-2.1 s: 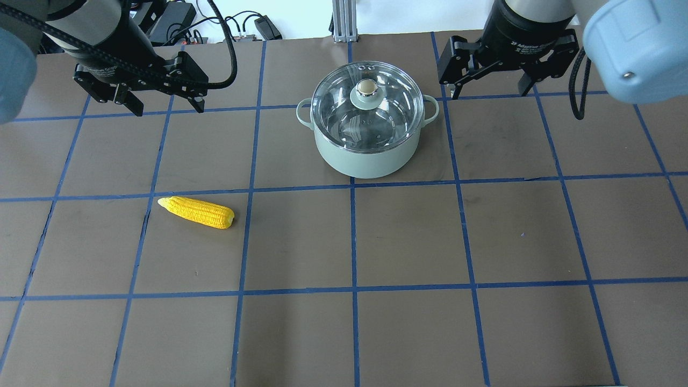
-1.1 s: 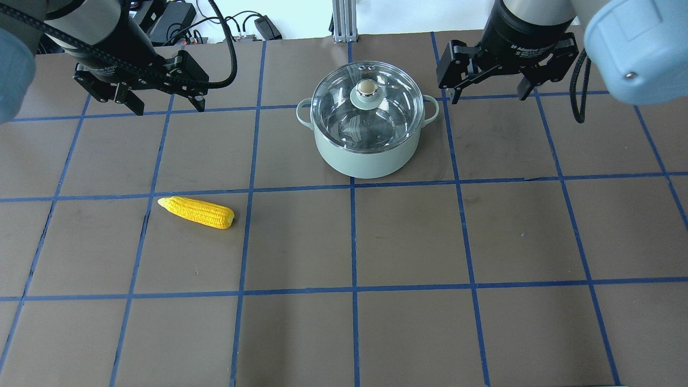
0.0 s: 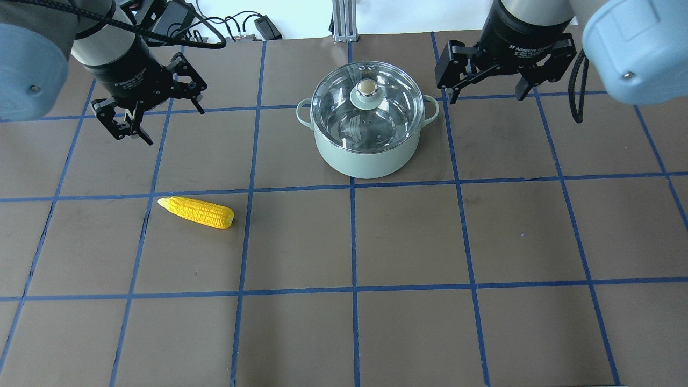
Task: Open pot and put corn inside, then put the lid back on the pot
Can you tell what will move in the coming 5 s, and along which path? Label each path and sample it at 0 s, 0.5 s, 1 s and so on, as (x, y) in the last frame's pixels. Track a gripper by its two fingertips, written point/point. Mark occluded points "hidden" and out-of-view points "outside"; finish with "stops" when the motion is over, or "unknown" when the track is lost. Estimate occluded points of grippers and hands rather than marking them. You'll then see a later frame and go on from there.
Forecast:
yellow corn cob: (198, 212) (198, 212) (198, 212) (198, 212) (198, 212) (198, 212) (198, 212) (198, 212) (198, 212) (189, 204) (174, 189)
glass pot lid with knob: (368, 106) (368, 106) (368, 106) (368, 106) (368, 106) (368, 106) (368, 106) (368, 106) (368, 105) (398, 96) (443, 91)
robot's left gripper: (153, 138)/(200, 111) (139, 172)/(172, 138) (158, 183)/(177, 147) (177, 201)/(191, 166) (192, 214)/(205, 179) (197, 218)/(209, 185) (199, 223)/(211, 190) (197, 225)/(210, 192) (198, 226)/(210, 195) (198, 220)/(204, 204) (178, 196)/(183, 185)
robot's right gripper: (455, 99)/(516, 96) (451, 99)/(511, 97) (447, 99)/(505, 98) (399, 70)/(449, 72) (357, 79)/(399, 82) (354, 81)/(394, 83) (353, 85)/(387, 86) (354, 87)/(381, 87) (358, 87)/(379, 87) (363, 64)/(388, 65) (431, 63)/(461, 63)

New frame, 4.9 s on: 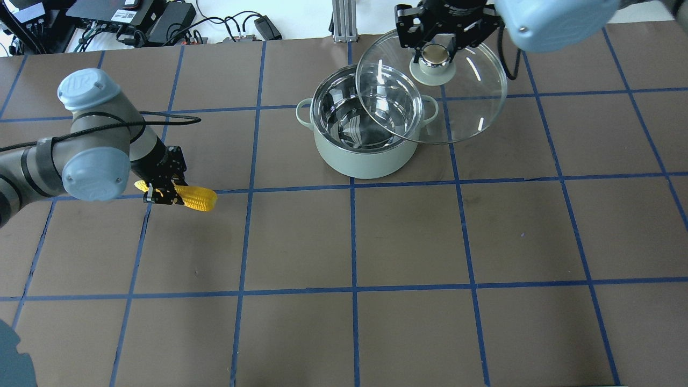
yellow corn cob: (178, 195) (197, 140) (237, 87) (279, 51) (320, 53) (347, 69) (357, 82) (355, 96) (357, 104) (361, 110) (365, 118)
glass pot lid with knob: (432, 86) (470, 112) (485, 131) (496, 143) (497, 143) stops
robot's left gripper: (182, 202)/(187, 190) (168, 145)/(172, 133) (225, 92)/(226, 78) (292, 56)/(290, 43) (343, 64)/(338, 52) (365, 81)/(360, 69) (366, 87)/(361, 75) (362, 107)/(359, 95) (363, 111)/(361, 100) (368, 118)/(365, 106) (370, 124)/(365, 99)
robot's right gripper: (422, 58)/(451, 59) (475, 110)/(507, 110) (479, 114)/(511, 114) (479, 114)/(511, 114) stops

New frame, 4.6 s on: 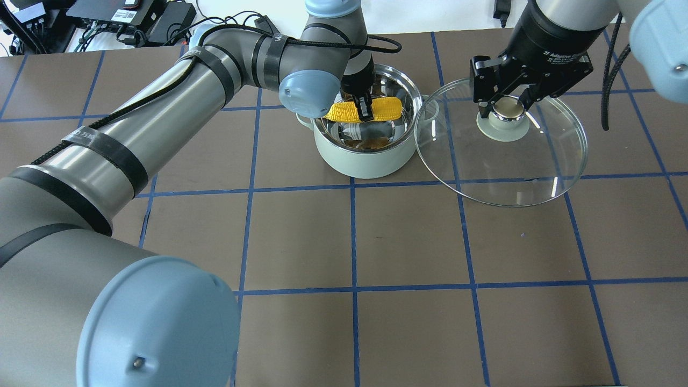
yellow corn cob: (361, 111) (366, 120) (369, 126) stops
glass pot lid with knob: (501, 142) (501, 141) (489, 135) (452, 118) (415, 102) (390, 94) (380, 98) (371, 102) stops
robot's left gripper: (369, 119)/(366, 107) (370, 123)/(364, 96) (352, 100)/(352, 65) (269, 74)/(280, 28) (207, 63)/(239, 22) (187, 52)/(235, 28) (161, 43)/(214, 32) (151, 55)/(205, 47) (147, 98)/(202, 92) (122, 101)/(182, 99) (117, 97)/(178, 94)
robot's right gripper: (485, 113)/(517, 112) (485, 113)/(517, 112) (484, 111)/(516, 110) (479, 100)/(510, 98) (426, 59)/(454, 59) (361, 74)/(385, 74) (358, 80)/(380, 79) stops

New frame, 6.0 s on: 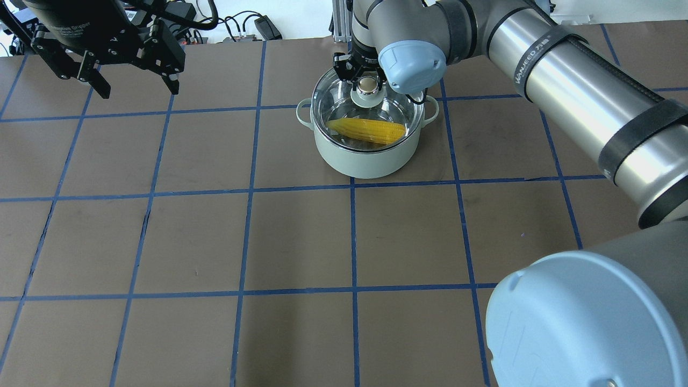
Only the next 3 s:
robot's right gripper: (358, 85)/(380, 85) (359, 88)/(381, 88) (356, 88)/(378, 89) (355, 91)/(377, 92) (353, 93)/(381, 94) (352, 83)/(385, 84) (402, 66)/(453, 71)

